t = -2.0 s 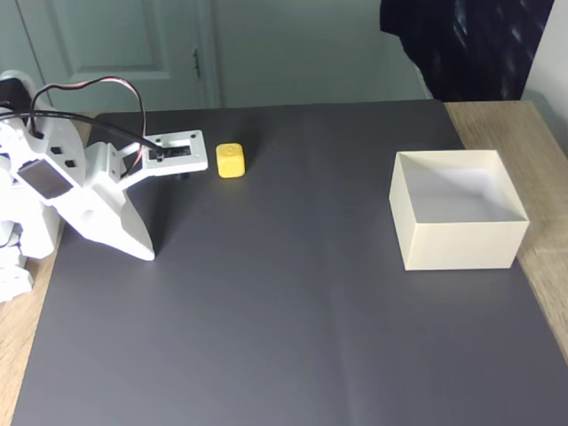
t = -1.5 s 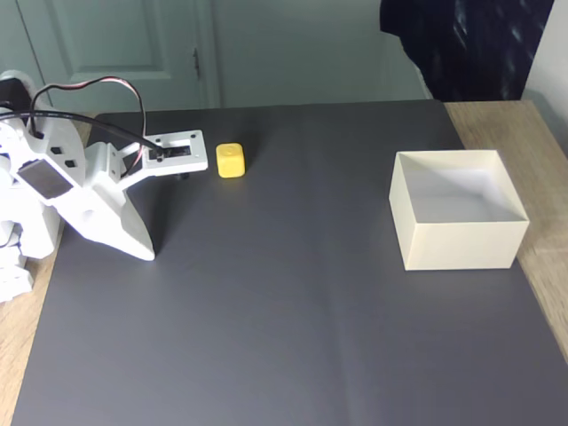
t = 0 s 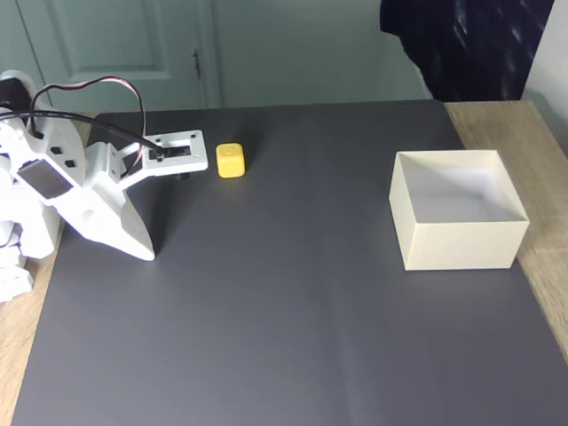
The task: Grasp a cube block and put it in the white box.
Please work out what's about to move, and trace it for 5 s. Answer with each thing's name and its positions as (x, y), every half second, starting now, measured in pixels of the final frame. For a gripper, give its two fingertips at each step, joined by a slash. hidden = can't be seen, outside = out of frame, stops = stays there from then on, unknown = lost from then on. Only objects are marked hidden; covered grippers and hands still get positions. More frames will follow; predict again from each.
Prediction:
gripper: (159, 253)/(160, 253) (159, 253)/(160, 253) (160, 247)/(160, 247) (174, 225)/(178, 219) (211, 155)/(216, 141) (239, 140)/(252, 101) (257, 157)/(271, 121) (252, 172)/(265, 142) (249, 179)/(259, 153) (248, 183)/(255, 166) (250, 179)/(256, 165)

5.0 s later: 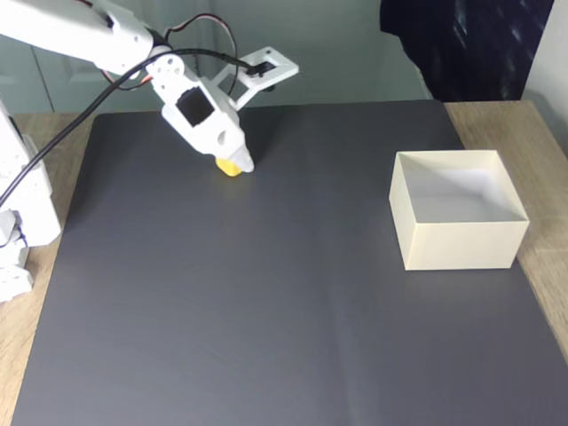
yellow cube: (231, 159) (281, 115) (338, 73) (398, 84) (449, 129) (487, 164) (475, 159) (461, 201) (469, 223) (473, 221) (473, 221)
gripper: (250, 179)/(256, 165) (306, 126)/(311, 110) (378, 58)/(382, 37) (449, 70)/(457, 46) (505, 143)/(516, 120) (537, 175)/(548, 153) (516, 170)/(526, 150) (518, 174)/(540, 130) (513, 190)/(539, 143) (464, 127)/(464, 126) (357, 108)/(357, 108)

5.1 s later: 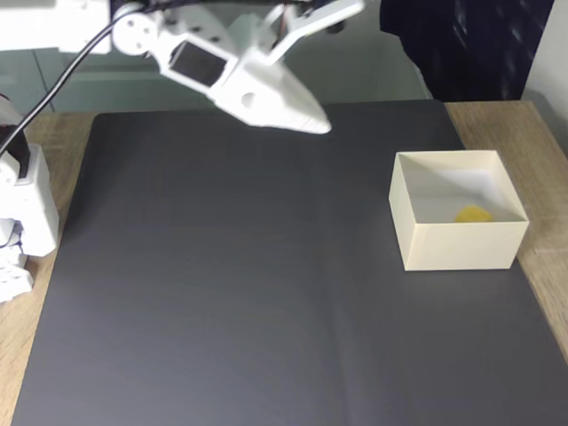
gripper: (340, 117)/(340, 116) (278, 154)/(278, 153) (249, 164)/(249, 164) (222, 174)/(222, 173) (208, 202)/(208, 201) (181, 228)/(181, 227) (162, 241)/(162, 241) stops

